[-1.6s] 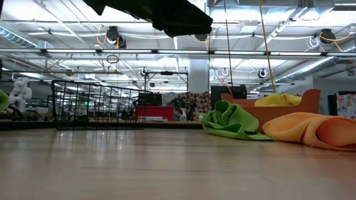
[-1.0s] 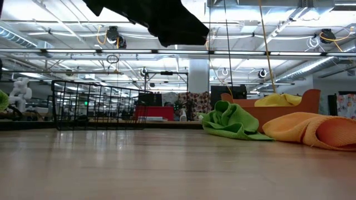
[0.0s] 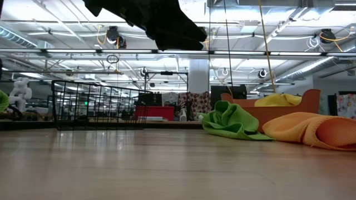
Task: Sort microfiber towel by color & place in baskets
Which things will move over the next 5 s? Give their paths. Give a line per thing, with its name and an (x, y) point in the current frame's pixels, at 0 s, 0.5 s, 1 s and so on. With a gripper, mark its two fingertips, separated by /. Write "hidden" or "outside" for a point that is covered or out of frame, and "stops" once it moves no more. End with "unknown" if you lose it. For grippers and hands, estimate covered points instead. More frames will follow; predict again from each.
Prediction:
orange microfiber towel: (315, 131) (315, 131) (316, 131) (315, 128) (305, 105) (286, 37) (267, 43) (249, 48) (233, 46) (229, 39) (225, 32)
robot's left gripper: (203, 48)/(206, 40) (203, 48)/(206, 40) (203, 48)/(206, 40) (203, 48)/(205, 40) (204, 46)/(206, 38) (216, 13)/(219, 2) outside outside (209, 6)/(224, 6) (217, 22)/(228, 28) (223, 16)/(224, 16)
robot's right gripper: outside outside (319, 137)/(320, 129) (319, 157)/(320, 152) (292, 98)/(292, 99) (272, 12)/(272, 12) (255, 10)/(255, 10) (238, 28)/(238, 29) (224, 25)/(224, 25) (215, 9)/(215, 10) (230, 1)/(228, 8)

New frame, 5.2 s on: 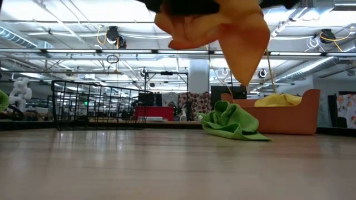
orange microfiber towel: (221, 29) (233, 20) (217, 14) (201, 8) (221, 9) (295, 12) hidden hidden hidden hidden hidden
robot's left gripper: (218, 8)/(219, 8) outside outside outside outside outside outside (224, 1)/outside (223, 3)/outside (222, 7)/outside (222, 9)/outside
robot's right gripper: (270, 10)/(260, 21) outside outside outside outside outside outside outside outside outside outside

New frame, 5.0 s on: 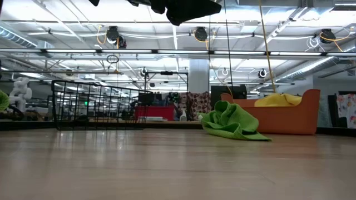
robot's left gripper: (222, 9)/outside (219, 17)/(217, 1) (219, 16)/(218, 0) (219, 16)/outside (219, 16)/outside (218, 19)/(217, 3) (218, 20)/(216, 4) (217, 22)/(215, 7) (216, 25)/(213, 11) (216, 25)/(214, 11) (216, 27)/(215, 15)

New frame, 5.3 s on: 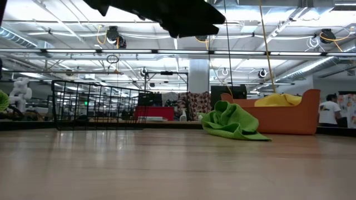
green microfiber towel: (231, 122) (231, 122) (231, 122) (230, 122) (238, 123) (234, 84) (234, 51) (233, 35) (211, 18) (173, 25) (133, 46)
robot's left gripper: (219, 30)/(225, 21) (198, 75)/(210, 72) (172, 56)/(182, 52) (171, 58)/(180, 54) (171, 57)/(179, 53) (175, 68)/(183, 67) (188, 56)/(197, 48) (193, 44)/(194, 23) (199, 22)/(200, 1) outside (152, 16)/(152, 16)
robot's right gripper: outside (235, 62)/(236, 62) (221, 112)/(233, 107) (218, 142)/(234, 130) (231, 139)/(232, 138) (229, 84)/(229, 84) (238, 30)/(238, 30) (233, 19)/(233, 19) outside (187, 5)/(187, 6) (193, 17)/(200, 19)

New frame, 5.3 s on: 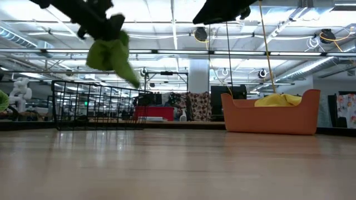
green microfiber towel: (111, 57) (107, 87) (113, 114) stops
green microfiber towel: (2, 101) (2, 101) (2, 101) (2, 101) (2, 101) hidden hidden (1, 129) (36, 125) (88, 117) (156, 96)
robot's left gripper: (122, 44)/(122, 44) (113, 71)/(121, 73) (122, 58)/(133, 55) (90, 45)/(70, 19) (41, 67)/(0, 30) (15, 107)/outside outside outside (0, 145)/outside (111, 113)/(110, 113) (156, 82)/(156, 82)
robot's right gripper: (194, 31)/(203, 31) (189, 50)/(198, 49) (187, 52)/(196, 51) (185, 51)/(192, 51) (185, 51)/(192, 51) (184, 51)/(191, 51) (185, 51)/(191, 51) (185, 51)/(191, 51) (186, 53)/(191, 53) (195, 64)/(196, 68) (195, 61)/(196, 67)

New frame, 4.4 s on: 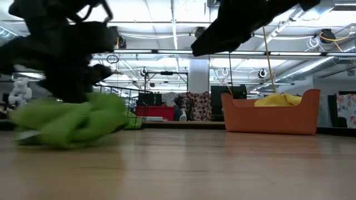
green microfiber towel: (71, 121) (154, 101) (166, 74) (175, 51) (173, 44) (167, 34) (157, 36) (153, 41) (156, 47) (155, 45) (154, 45)
robot's left gripper: (92, 119)/(91, 120) (153, 86)/(153, 86) (162, 62)/(162, 62) (172, 35)/(173, 35) (176, 25)/(177, 24) (180, 14)/(181, 13) (178, 24)/(179, 23) (176, 32)/(177, 31) (156, 33)/(163, 29) (142, 34)/(147, 31) (148, 45)/(150, 42)
robot's right gripper: (193, 60)/(194, 64) (196, 63)/(197, 69) (193, 58)/(196, 64) (190, 49)/(194, 56) (189, 46)/(193, 53) (177, 40)/(182, 48) (154, 47)/(162, 53) (154, 52)/(161, 57) (160, 55)/(161, 55) (155, 48)/(155, 48) (153, 43)/(153, 44)

